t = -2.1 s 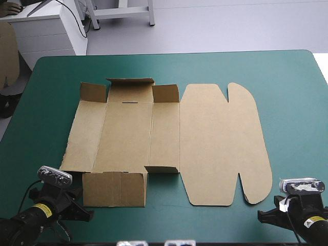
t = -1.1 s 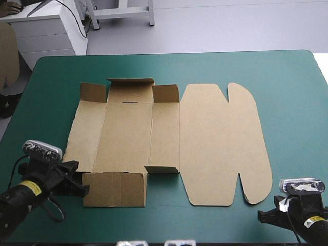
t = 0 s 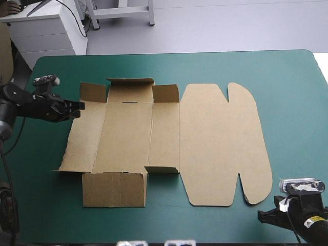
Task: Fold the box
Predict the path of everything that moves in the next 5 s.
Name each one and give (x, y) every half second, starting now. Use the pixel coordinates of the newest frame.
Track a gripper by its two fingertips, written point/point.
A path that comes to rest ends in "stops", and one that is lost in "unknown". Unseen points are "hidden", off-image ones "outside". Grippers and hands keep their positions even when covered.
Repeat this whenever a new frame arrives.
brown cardboard box: (167, 143) (167, 143) (167, 143) (167, 143) (167, 143) (168, 143) (172, 146) (179, 155) (187, 164) (193, 164) (197, 159)
left gripper: (80, 113)/(79, 116) (58, 128)/(58, 131) (63, 133)/(61, 137) (73, 135)/(60, 142) (93, 136)/(86, 141) (95, 139)/(93, 141) (98, 130)/(96, 131) (120, 110)/(118, 110) (159, 96)/(158, 94) (176, 93)/(175, 91) (180, 91)/(180, 88)

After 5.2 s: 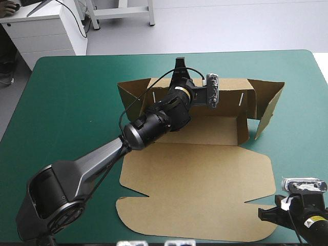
right gripper: (280, 199)/(283, 199) (283, 176)/(286, 176) (286, 153)/(289, 153) (289, 127)/(291, 127) (284, 95)/(286, 95) (277, 81)/(280, 81) (272, 80)/(275, 79) (270, 83)/(272, 83) (270, 90)/(273, 89) (272, 100)/(275, 99) (266, 115)/(269, 114)

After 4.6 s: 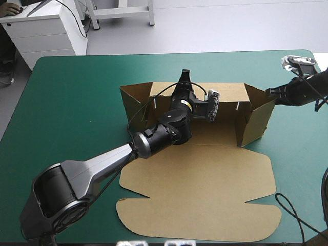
right gripper: (273, 101)/(275, 100) (266, 117)/(268, 116) (257, 120)/(259, 119) (252, 119)/(255, 118) (254, 112)/(257, 112) (256, 109)/(258, 108) (257, 94)/(260, 94) (259, 79)/(262, 79) (259, 76)/(262, 76) (257, 90)/(259, 89) (254, 103)/(257, 102)

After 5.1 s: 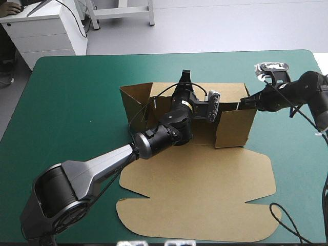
brown cardboard box: (197, 160) (197, 160) (196, 160) (196, 160) (196, 159) (196, 159) (197, 158) (200, 159) (204, 162) (204, 163) (190, 164)
left gripper: (184, 92)/(184, 90) (184, 92)/(184, 90) (185, 92)/(185, 90) (185, 92)/(185, 89) (186, 92)/(186, 89) (186, 92)/(186, 89) (184, 97)/(185, 87) (184, 107)/(185, 85) (187, 126)/(187, 92) (174, 137)/(161, 92) (107, 89)/(75, 60)
right gripper: (254, 106)/(256, 105) (249, 115)/(252, 114) (246, 121)/(252, 116) (245, 123)/(253, 117) (239, 121)/(251, 115) (236, 115)/(246, 112) (237, 111)/(243, 110) (237, 110)/(242, 109) (238, 111)/(243, 110) (238, 112)/(243, 111) (235, 106)/(239, 105)

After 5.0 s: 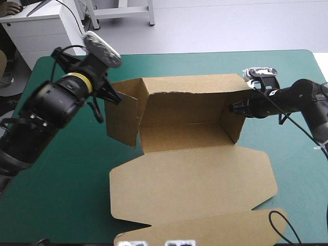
brown cardboard box: (190, 164) (185, 169) (185, 167) (184, 166) (181, 165) (181, 165) (181, 165) (183, 161) (190, 141) (194, 131) (189, 129)
left gripper: (108, 89)/(76, 60) (53, 74)/(42, 64) (57, 94)/(47, 87) (60, 107)/(51, 101) (60, 107)/(51, 102) (61, 109)/(51, 104) (64, 116)/(52, 109) (68, 117)/(56, 111) (83, 104)/(73, 106) (110, 92)/(102, 99) (123, 85)/(118, 94)
right gripper: (235, 106)/(239, 105) (228, 115)/(232, 114) (222, 112)/(226, 111) (217, 106)/(224, 106) (216, 93)/(229, 93) (220, 85)/(233, 85) (216, 102)/(228, 101) (216, 109)/(222, 108) (232, 90)/(236, 89) (240, 79)/(244, 78) (235, 76)/(240, 75)

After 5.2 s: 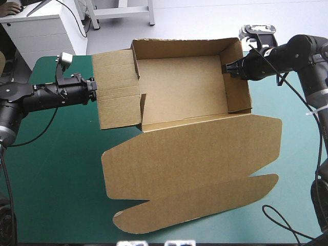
brown cardboard box: (186, 129) (186, 134) (183, 135) (182, 137) (180, 144) (176, 151) (171, 157) (168, 163) (166, 168) (164, 173) (165, 173)
left gripper: (122, 85)/(118, 93) (126, 87)/(123, 91) (131, 92)/(129, 95) (129, 93)/(127, 97) (130, 99)/(123, 102) (128, 104)/(119, 106) (125, 109)/(115, 110) (124, 115)/(113, 115) (126, 123)/(118, 123) (128, 130)/(121, 130) (129, 133)/(121, 133)
right gripper: (232, 75)/(236, 74) (225, 78)/(230, 77) (221, 79)/(225, 78) (219, 79)/(223, 78) (211, 82)/(215, 81) (209, 87)/(213, 86) (207, 93)/(211, 92) (206, 100)/(210, 100) (205, 114)/(210, 114) (205, 124)/(210, 124) (203, 118)/(215, 118)

